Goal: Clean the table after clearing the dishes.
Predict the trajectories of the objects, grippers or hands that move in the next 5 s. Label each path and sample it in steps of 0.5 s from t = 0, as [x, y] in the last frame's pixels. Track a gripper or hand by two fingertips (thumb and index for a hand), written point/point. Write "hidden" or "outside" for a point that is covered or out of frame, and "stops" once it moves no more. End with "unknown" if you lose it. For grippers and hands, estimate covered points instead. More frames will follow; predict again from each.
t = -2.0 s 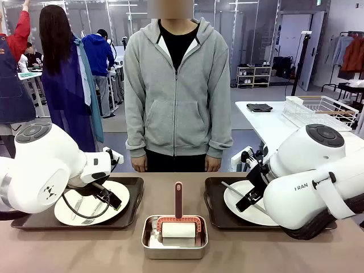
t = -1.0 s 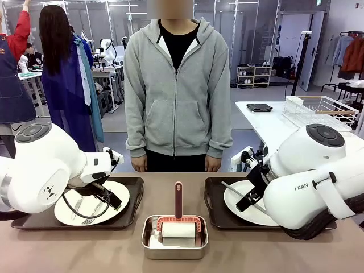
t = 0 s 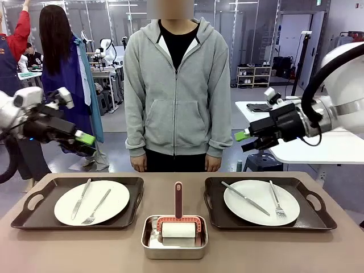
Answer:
dark brown tray: [81, 204] [81, 204] [81, 204] [81, 204] [81, 204] [81, 204] [81, 204] [114, 186] [162, 163] [230, 134] [260, 123]
white plate: [92, 203] [92, 203] [92, 203] [92, 203] [92, 203] [92, 203] [92, 203] [123, 184] [167, 159] [231, 130] [257, 120]
silver knife: [81, 200] [81, 200] [81, 200] [81, 200] [81, 200] [81, 200] [81, 200] [110, 183] [154, 160] [228, 133] [252, 125]
silver fork: [97, 208] [97, 208] [97, 208] [97, 208] [97, 208] [97, 208] [97, 208] [130, 187] [175, 161] [237, 130] [257, 121]
hand on the left: [146, 169]/[142, 173] [146, 169]/[143, 173] [146, 169]/[143, 173] [147, 169]/[144, 173] [130, 167]/[125, 172] [95, 169]/[89, 174] [40, 192]/[34, 199] [64, 181]/[59, 190] [120, 160]/[118, 172] [224, 134]/[228, 145] [269, 125]/[272, 134]
hand on the right: [206, 169]/[209, 173] [206, 169]/[209, 173] [206, 169]/[209, 173] [207, 169]/[210, 173] [196, 163]/[196, 168] [174, 159]/[172, 167] [144, 181]/[148, 194] [161, 166]/[166, 178] [192, 142]/[196, 151] [229, 112]/[228, 120] [239, 105]/[238, 112]
robot's left gripper: [96, 145]/[97, 154] [69, 152]/[76, 167] [66, 153]/[74, 168] outside outside outside stops
robot's right gripper: [241, 149]/[234, 138] [253, 161]/[250, 145] [251, 159]/[248, 144] [317, 171]/[314, 152] outside outside stops

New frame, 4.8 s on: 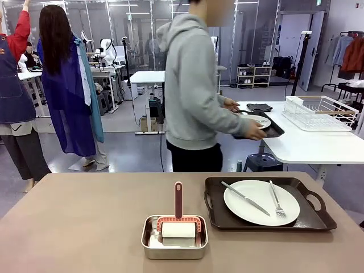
pink lint roller: [179, 218] [179, 218] [179, 218] [179, 218] [179, 218] [179, 218] [179, 218] [179, 218] [179, 218] [179, 219] [175, 208]
dark brown tray: [255, 125] [268, 121] [271, 121] stops
white plate: [251, 122] [266, 118] [268, 118] stops
silver knife: [252, 125] hidden [269, 120] [270, 120] [271, 120] [271, 119] [275, 98] [274, 85] [269, 86] [282, 83] [297, 85]
silver fork: [257, 121] hidden [272, 118] stops
dark gray cloth: [259, 107] hidden [259, 107] [259, 107] [259, 107] [259, 106] [269, 92] [274, 84] [272, 87] hidden hidden
hand on the left: [261, 126]/[266, 136] [282, 123]/[282, 131] [281, 122]/[284, 130] [278, 119]/[279, 126] [274, 117]/[273, 122] [273, 116]/[270, 120] [276, 99]/[273, 103] [273, 88]/[272, 93] [267, 87]/[267, 91] [281, 86]/[280, 90] [292, 91]/[291, 96]
hand on the right: [239, 105]/[238, 112] outside outside outside outside outside [269, 80]/[272, 82] [269, 81]/[271, 84] [269, 83]/[268, 86] outside outside
robot's left gripper: outside outside/[3, 169] [96, 128]/[95, 133] [153, 157]/[151, 144] [170, 170]/[172, 156] [178, 186]/[183, 171] [180, 188]/[184, 176] [176, 198]/[179, 187] [176, 203]/[178, 196] [180, 205]/[181, 200] [180, 205]/[180, 203]

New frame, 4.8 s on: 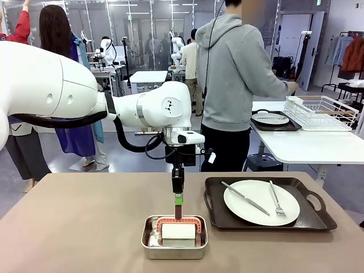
pink lint roller: [179, 220] [169, 191] [159, 163] [145, 163] [132, 162] [118, 162] [124, 186] [124, 199] [107, 204] [69, 205] [31, 206]
silver knife: [297, 81] [296, 92] [295, 104] stops
silver fork: [273, 118] [273, 118] [273, 118] [272, 107] [271, 96] [271, 85] [268, 86] [277, 83] [293, 86] [293, 101] [293, 106]
dark gray cloth: hidden hidden hidden hidden hidden [274, 89] [271, 90] [265, 90] hidden [254, 100] hidden
hand on the left: [296, 84]/[296, 89] [285, 100]/[283, 105] [274, 117]/[270, 121] [272, 107]/[270, 111] [271, 97]/[269, 101] [270, 86]/[269, 92] [268, 87]/[268, 93] [279, 83]/[279, 88] [293, 85]/[294, 90] [291, 101]/[291, 105] [284, 114]/[281, 118]
robot's left gripper: [180, 204]/[180, 204] [180, 201]/[180, 200] [157, 148]/[154, 147] [110, 138]/[106, 140] [109, 155]/[106, 158] [109, 151]/[106, 154] [115, 176]/[112, 179] [117, 192]/[114, 195] [101, 195]/[99, 199] [53, 198]/[51, 202] [18, 199]/[16, 203]

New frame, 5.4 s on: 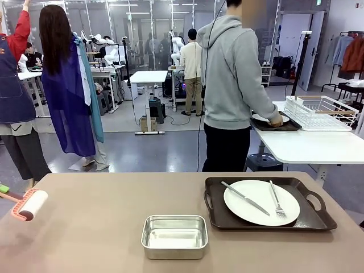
pink lint roller: [20, 202] [16, 195] [18, 197] [41, 191] [79, 181] [117, 171] [156, 183] [172, 194] [173, 195] [175, 202] [175, 211]
white plate: [271, 118] [272, 113] [275, 107] [277, 103] [280, 101] [283, 99] [308, 89] [327, 94] [330, 102] [334, 102] [334, 102]
dark gray cloth: hidden [267, 89] [272, 96] [277, 98] [281, 95] [285, 92] [273, 96] [261, 100] [256, 102] [254, 102] [260, 101]
hand on the left: [280, 119]/[279, 125] [282, 111]/[286, 117] [276, 104]/[278, 109] [274, 100]/[277, 105] [275, 99]/[279, 104] [277, 98]/[281, 102] [306, 88]/[308, 93] [331, 85]/[333, 91] [341, 90]/[345, 95] [332, 104]/[329, 109] [260, 134]/[254, 138]
hand on the right: outside [266, 83]/[263, 86] outside outside outside [279, 93]/[283, 93] outside outside outside outside [255, 94]/[253, 99]
robot's left gripper: [6, 194]/[4, 198] outside [2, 188]/[0, 193] [3, 187]/[1, 192] [53, 131]/[51, 132] [112, 142]/[111, 141] [162, 169]/[162, 166] [175, 179]/[175, 176] [175, 179]/[176, 176] [176, 187]/[177, 184] [177, 198]/[177, 195]

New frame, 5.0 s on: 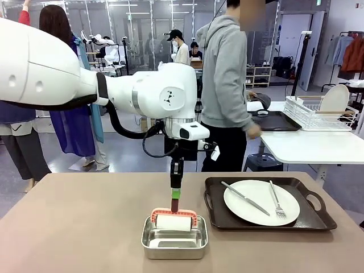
pink lint roller: [175, 211] [176, 218] stops
hand on the left: [260, 134]/[254, 138] [234, 140]/[226, 143] [239, 140]/[232, 143] [243, 139]/[236, 142] [235, 139]/[228, 142] [212, 143]/[205, 146] [179, 154]/[175, 157] [148, 159]/[146, 164] [158, 163]/[155, 168] [156, 167]/[153, 171] [150, 168]/[147, 173]
hand on the right: [255, 94]/[253, 99] [252, 106]/[251, 110] outside outside outside [231, 131]/[230, 136] [222, 142]/[222, 147] [214, 155]/[215, 160] [221, 166]/[224, 170] [219, 170]/[222, 173] [212, 169]/[215, 173]
robot's left gripper: [177, 198]/[177, 195] [179, 205]/[179, 200] [179, 203]/[180, 196] [177, 201]/[179, 189] [177, 201]/[178, 189] [177, 201]/[178, 189] [161, 167]/[159, 161] [93, 173]/[93, 175] [2, 201]/[6, 210] outside outside

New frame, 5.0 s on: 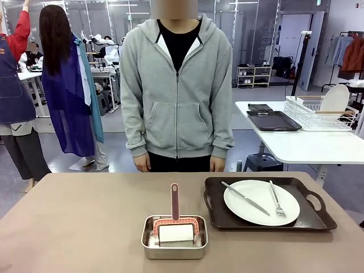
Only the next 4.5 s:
dark brown tray: [267, 204] [267, 204] [267, 203] [259, 196] [239, 168] [239, 142] [249, 128] [264, 117] [271, 118] [273, 119]
white plate: [262, 202] [262, 202] [261, 202] [253, 194] [236, 165] [238, 141] [250, 126] [263, 114] [270, 117] [271, 118]
silver knife: [246, 198] [246, 198] [246, 198] [241, 192] [230, 166] [234, 142] [247, 127] [261, 116] [267, 118] [269, 119]
silver fork: [277, 200] [277, 200] [276, 200] [267, 191] [246, 161] [241, 136] [251, 122] [263, 112] [269, 114] [271, 115]
hand on the left: [150, 168]/[147, 173] [177, 175]/[178, 182] [200, 188]/[200, 200] [205, 181]/[200, 195] [201, 158]/[199, 174] [221, 139]/[222, 155] [245, 126]/[247, 139] [268, 115]/[270, 125] [279, 117]/[280, 125] [281, 119]/[282, 127]
hand on the right: [212, 169]/[215, 173] [287, 167]/[289, 175] [310, 183]/[318, 193] [298, 175]/[304, 190] [267, 145]/[268, 156] [247, 119]/[244, 126] [243, 106]/[242, 114] outside outside outside
robot's right gripper: outside outside outside outside outside [342, 150]/[337, 131] [243, 117]/[230, 110] [229, 131]/[219, 134] [221, 137]/[213, 144] [220, 137]/[214, 145]

